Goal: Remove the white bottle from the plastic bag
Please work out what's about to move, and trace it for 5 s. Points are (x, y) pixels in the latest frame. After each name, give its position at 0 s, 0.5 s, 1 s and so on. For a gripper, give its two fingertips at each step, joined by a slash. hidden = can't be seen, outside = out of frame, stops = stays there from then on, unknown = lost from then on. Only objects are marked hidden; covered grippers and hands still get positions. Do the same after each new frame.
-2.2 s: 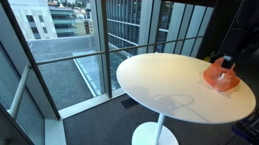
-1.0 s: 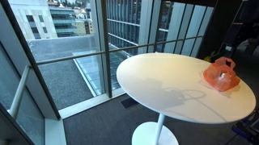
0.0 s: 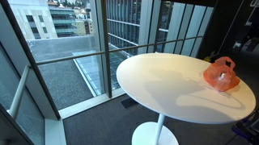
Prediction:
gripper: (249, 52)/(236, 53) (249, 52)/(236, 53) (246, 55)/(233, 56) (244, 61)/(231, 61) (254, 63)/(239, 63) (252, 69)/(237, 69) (243, 74)/(230, 75) (236, 74)/(224, 75) (232, 74)/(220, 76) (228, 74)/(218, 76) (226, 76)/(220, 77)

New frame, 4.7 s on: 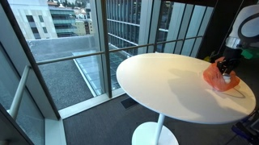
white bottle: (224, 81) (225, 81) (227, 75) (228, 66) (222, 57) (213, 56) (205, 69) (198, 80) (196, 86) (195, 89) (195, 89)
gripper: (226, 76)/(219, 77) (226, 76)/(220, 77) (230, 69)/(224, 70) (233, 60)/(227, 61) (228, 49)/(222, 50) (218, 47)/(213, 48) (208, 62)/(203, 64) (200, 74)/(195, 75) (198, 80)/(193, 82) (201, 72)/(191, 76) (216, 66)/(205, 70)

